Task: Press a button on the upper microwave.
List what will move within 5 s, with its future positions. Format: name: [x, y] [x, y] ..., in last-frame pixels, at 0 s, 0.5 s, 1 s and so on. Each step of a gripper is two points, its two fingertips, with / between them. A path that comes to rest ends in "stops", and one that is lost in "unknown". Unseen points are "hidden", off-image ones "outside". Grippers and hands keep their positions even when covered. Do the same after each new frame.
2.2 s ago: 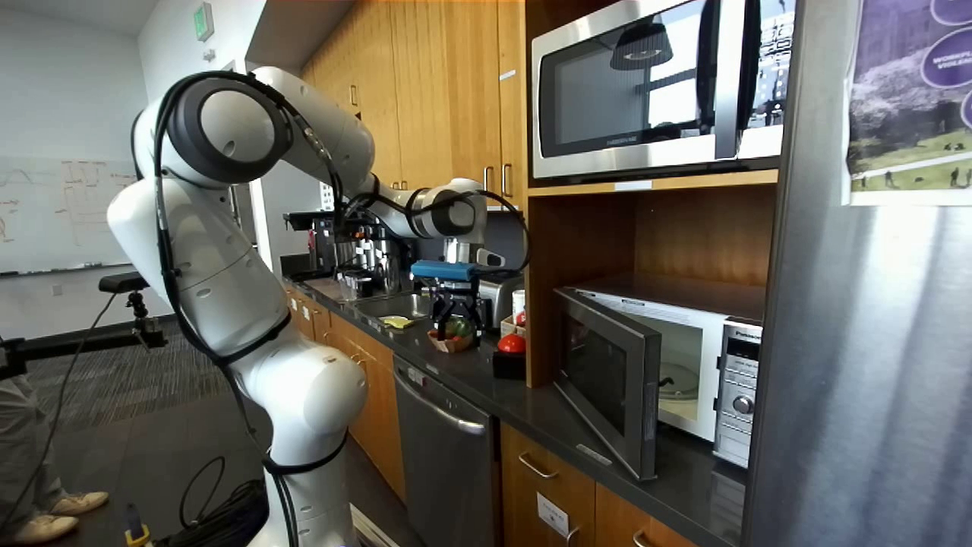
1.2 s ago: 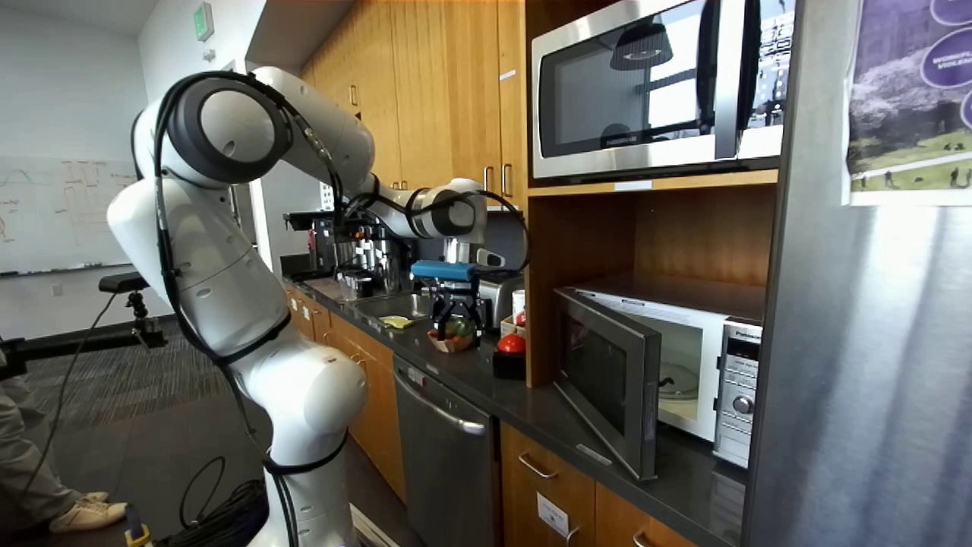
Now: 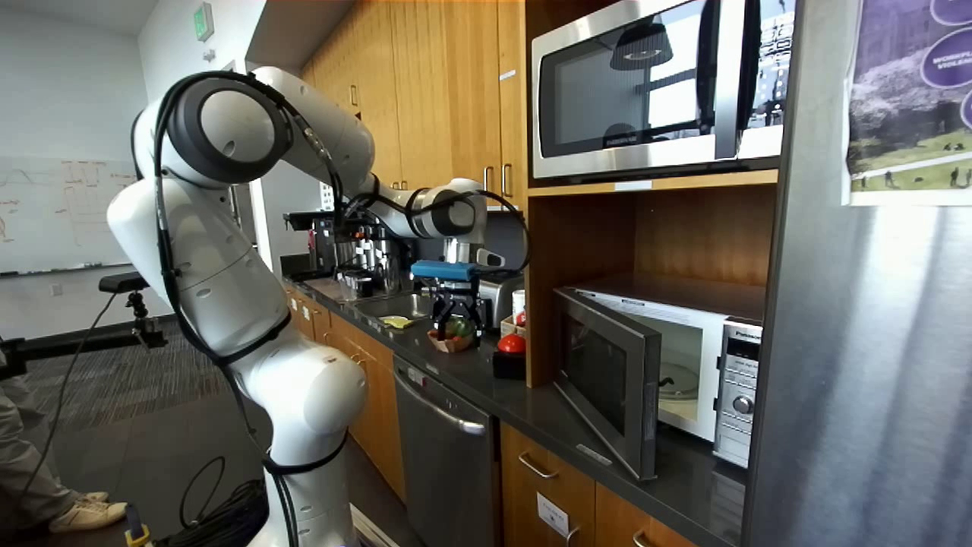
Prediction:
gripper: [475, 347]/[443, 341] [475, 347]/[443, 341] [476, 347]/[443, 341] [481, 336]/[449, 330] [484, 324]/[451, 318] [492, 310]/[460, 306] [500, 304]/[468, 300] [505, 297]/[474, 293] [515, 288]/[484, 283] [526, 274]/[499, 268] [540, 263]/[514, 255]

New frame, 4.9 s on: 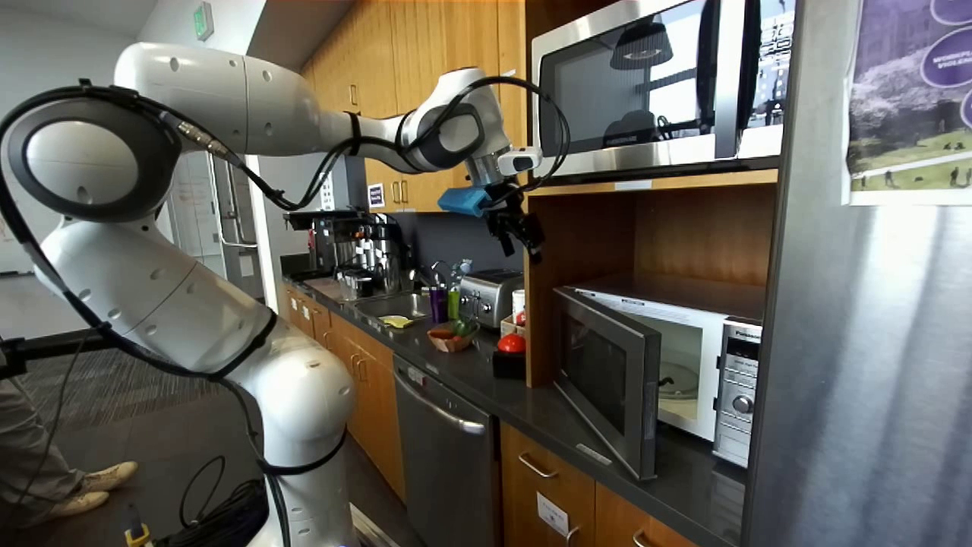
gripper: [537, 264]/[512, 257] [556, 261]/[533, 250] [562, 257]/[542, 244] [573, 252]/[555, 236] [586, 253]/[569, 234] [588, 253]/[571, 233] [588, 253]/[571, 233] [588, 253]/[571, 234] [600, 242]/[581, 224] [613, 227]/[598, 207] [620, 211]/[614, 202]

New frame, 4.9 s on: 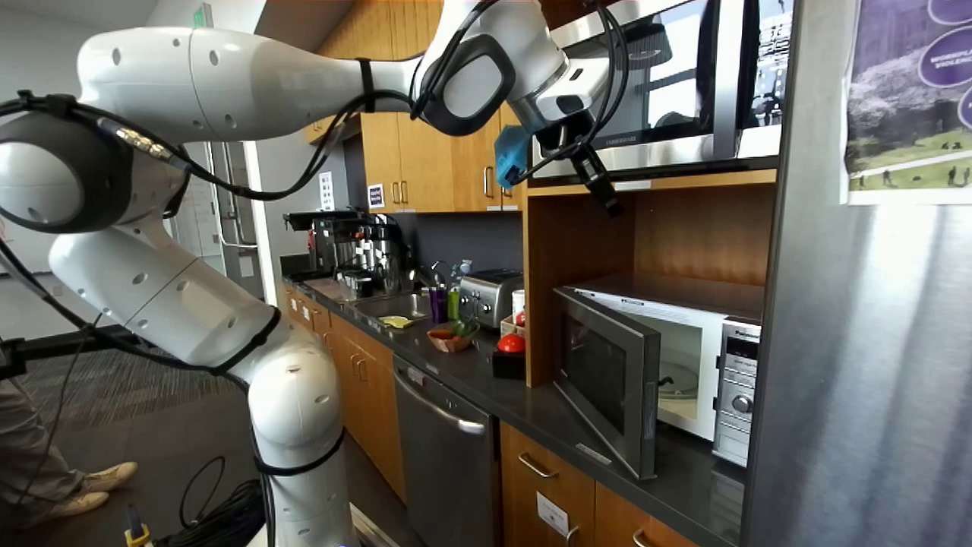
gripper: [619, 214]/[613, 203] [623, 194]/[623, 194] [637, 175]/[637, 174] [649, 154]/[649, 154] [666, 135]/[666, 134] [680, 120]/[680, 119] [696, 113]/[696, 112] [719, 103]/[719, 103] [735, 92]/[735, 92] [747, 88]/[747, 87] [752, 86]/[752, 85]

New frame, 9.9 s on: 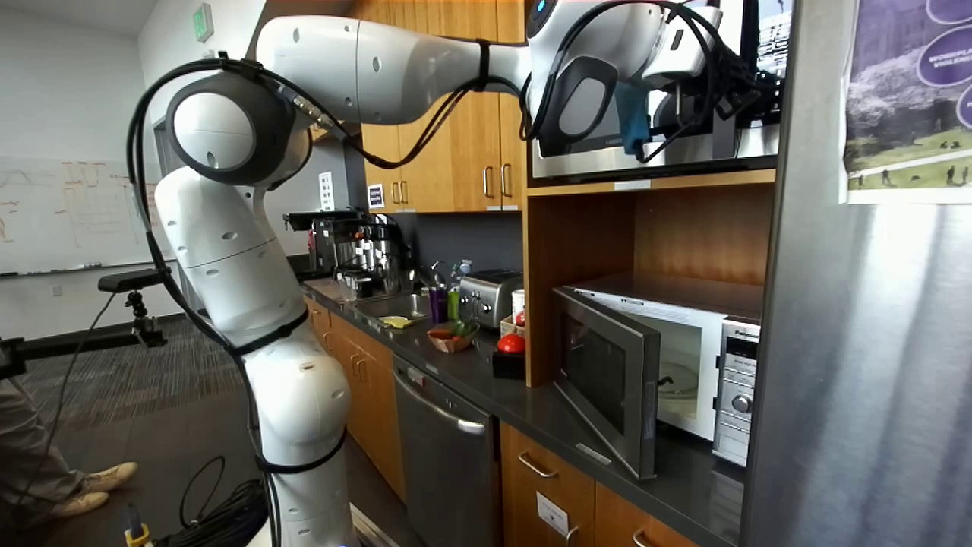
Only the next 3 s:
gripper: [767, 96]/[767, 96] [767, 96]/[767, 96] [767, 94]/[767, 94] [767, 77]/[767, 76] [779, 64]/[779, 63] [788, 69]/[788, 69] [753, 101]/[752, 101]

